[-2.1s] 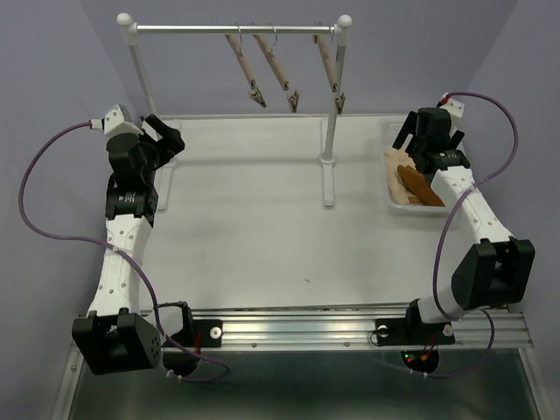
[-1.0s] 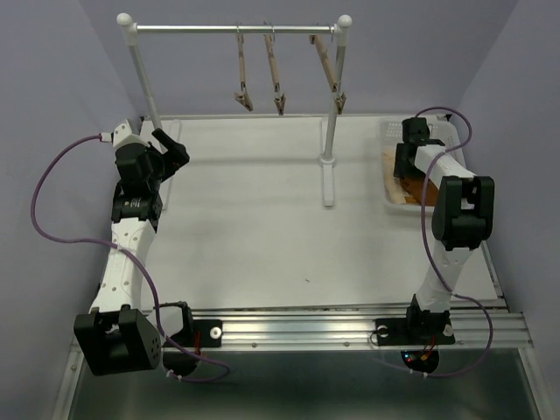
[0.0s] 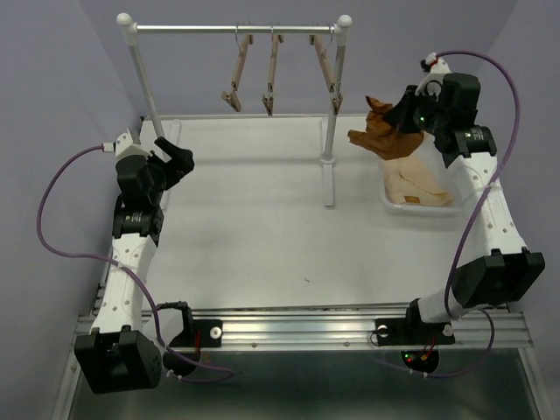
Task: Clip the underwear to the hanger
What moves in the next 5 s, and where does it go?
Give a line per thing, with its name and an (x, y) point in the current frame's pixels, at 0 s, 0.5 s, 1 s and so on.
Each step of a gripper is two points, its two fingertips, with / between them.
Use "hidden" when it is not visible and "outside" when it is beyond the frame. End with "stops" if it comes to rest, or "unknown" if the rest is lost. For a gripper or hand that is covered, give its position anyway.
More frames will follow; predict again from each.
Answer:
brown underwear: (386, 133) (297, 192) (303, 227) (303, 227) (303, 227) (300, 229) (270, 230) (293, 241) (293, 242) (294, 242) (284, 234)
wooden clip hanger: (326, 66) (316, 58) (314, 65) (320, 63) (326, 66) (325, 65) (326, 66) (322, 66) stops
robot's left gripper: (167, 168)/(190, 152) (172, 173)/(194, 158) (176, 183)/(198, 166) (207, 192)/(231, 178) (206, 196)/(230, 182) (214, 197)/(238, 183) (214, 197)/(238, 184) (217, 200)/(241, 188) (258, 221)/(282, 220) (275, 238)/(278, 238) (266, 223)/(266, 223)
robot's right gripper: (383, 116)/(383, 116) (292, 172)/(292, 172) (307, 228)/(328, 217) (284, 228)/(305, 210) (289, 235)/(305, 217) (302, 219)/(302, 219) (275, 200)/(276, 199) (332, 216)/(346, 219) (310, 206)/(329, 204) (298, 213)/(314, 209) (311, 203)/(312, 203)

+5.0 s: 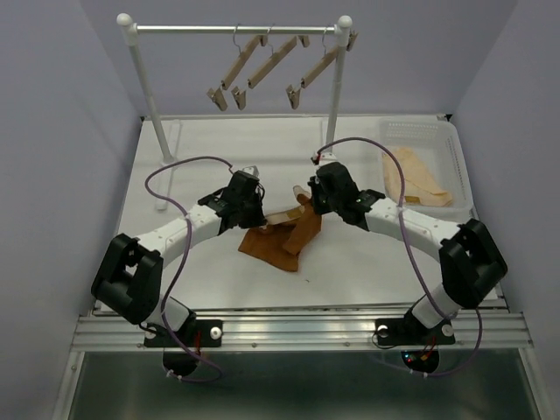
brown underwear: (283, 234) (279, 238) (273, 242) (270, 244) (270, 243) (272, 238) (285, 226) stops
robot's left gripper: (264, 221)/(264, 221) (241, 215)/(241, 215) (226, 237)/(226, 237) (196, 226)/(220, 207) (242, 242)/(257, 237) (252, 258)/(253, 258) (286, 252)/(286, 252) (283, 251)/(305, 242) (242, 216)/(269, 201) (248, 160)/(280, 157) (295, 70)/(332, 73)
robot's right gripper: (312, 202)/(313, 201) (324, 214)/(326, 214) (315, 199)/(316, 199) (308, 210)/(314, 209) (306, 224)/(312, 223) (296, 204)/(302, 203) (279, 180)/(285, 179) (282, 186)/(292, 183) (299, 186)/(325, 181) (327, 176)/(357, 175) (331, 182)/(362, 181)

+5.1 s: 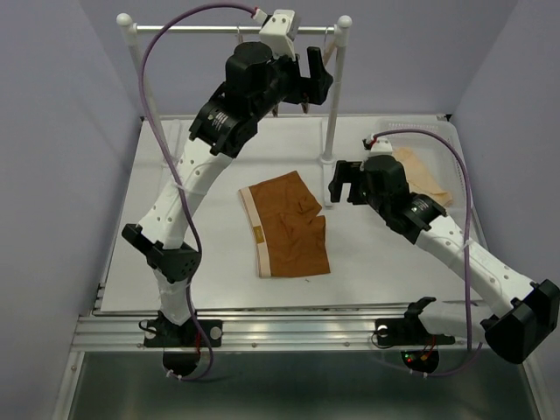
wooden clip hanger: (322, 66) (324, 65) (324, 65) (324, 65) (325, 66) (318, 58) (307, 70) (297, 104) (292, 133) (296, 143) (299, 142)
robot's left gripper: (296, 72)/(330, 77) (306, 75)/(336, 82) (307, 83)/(334, 89) (311, 89)/(329, 92) (316, 91)/(323, 92) (310, 85)/(317, 86) (294, 97)/(301, 98) (286, 142)/(293, 144) (278, 164)/(285, 165) (284, 176)/(289, 178) (289, 181)/(294, 183)
robot's right gripper: (331, 184)/(361, 183) (331, 190)/(360, 189) (330, 191)/(360, 190) (330, 193)/(360, 192) (328, 195)/(357, 194) (327, 196)/(356, 195) (327, 194)/(356, 193) (324, 170)/(354, 172) (304, 149)/(327, 147) (292, 147)/(307, 145) (289, 152)/(299, 148)

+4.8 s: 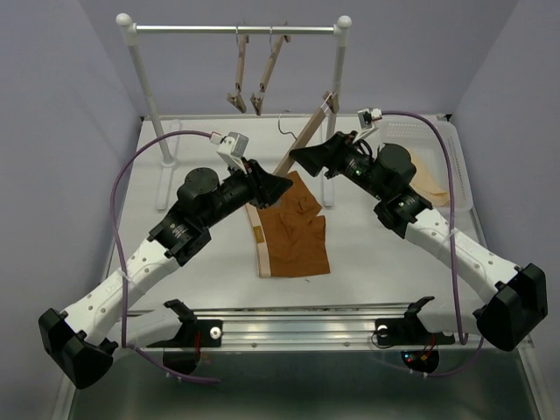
wooden clip hanger: (300, 143) (298, 142) (300, 143) (303, 148) (296, 153) (295, 154) (295, 153) (294, 153) (291, 153) (289, 153) (286, 153)
robot's left gripper: (287, 179)/(292, 180) (291, 185)/(296, 187) (291, 184)/(301, 189) (285, 194)/(303, 201) (291, 206)/(303, 215) (294, 211)/(299, 214) (292, 209)/(299, 215) (293, 207)/(306, 217) (296, 213)/(306, 222) (300, 218)/(302, 220) (299, 217)/(302, 220)
robot's right gripper: (290, 152)/(303, 149) (290, 151)/(292, 149) (292, 155)/(293, 153) (300, 153)/(301, 152) (294, 157)/(295, 156) (294, 157)/(295, 157) (294, 158)/(295, 157) (292, 156)/(292, 156) (291, 157)/(291, 157) stops

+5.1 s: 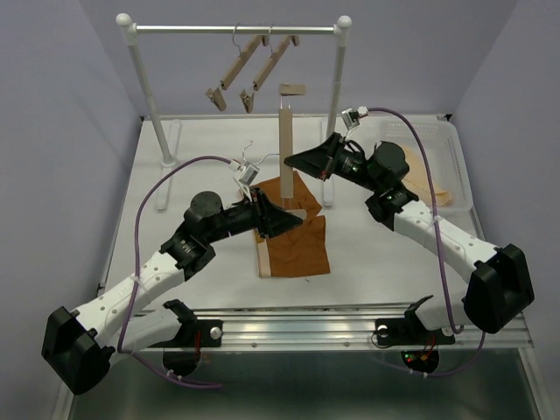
brown underwear: (286, 228) (286, 228) (286, 228) (286, 228) (285, 226) (286, 220) (292, 205) stops
wooden clip hanger: (286, 153) (269, 160) (238, 172) (224, 192) (222, 202) (224, 204) (224, 202) (220, 199) stops
robot's left gripper: (299, 216)/(302, 219) (289, 216)/(293, 216) (266, 219)/(270, 217) (249, 235)/(252, 232) (250, 246)/(254, 243) (247, 248)/(251, 245) (247, 246)/(251, 243) (244, 242)/(248, 239) stops
robot's right gripper: (286, 156)/(286, 156) (278, 164)/(285, 163) (289, 189)/(305, 185) (291, 231)/(311, 223) (272, 236)/(295, 229) (274, 212)/(298, 211) (275, 197)/(298, 197) (274, 195)/(283, 168) (285, 249)/(280, 221) (285, 262)/(279, 241) (280, 260)/(277, 244)

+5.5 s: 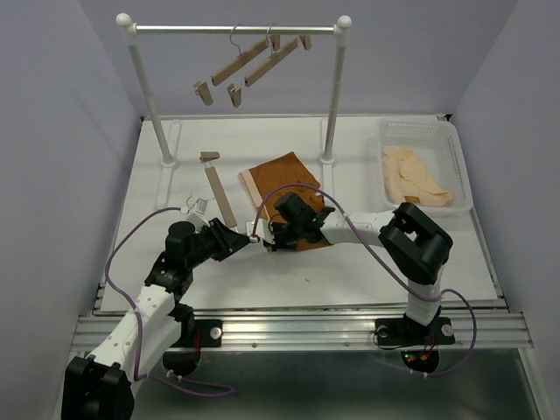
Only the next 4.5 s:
brown underwear: (287, 202) (286, 198) (286, 199) (281, 204) (280, 207) (278, 208) (277, 210) stops
wooden clip hanger: (221, 198) (221, 203) (220, 206) (218, 210) (213, 212) (211, 216) stops
robot's right gripper: (273, 246)/(273, 246) (273, 241)/(273, 241) (263, 230)/(263, 230) (257, 230)/(257, 230) (257, 234)/(257, 234) (257, 234)/(257, 234) (255, 235)/(255, 235) (255, 236)/(255, 236) stops

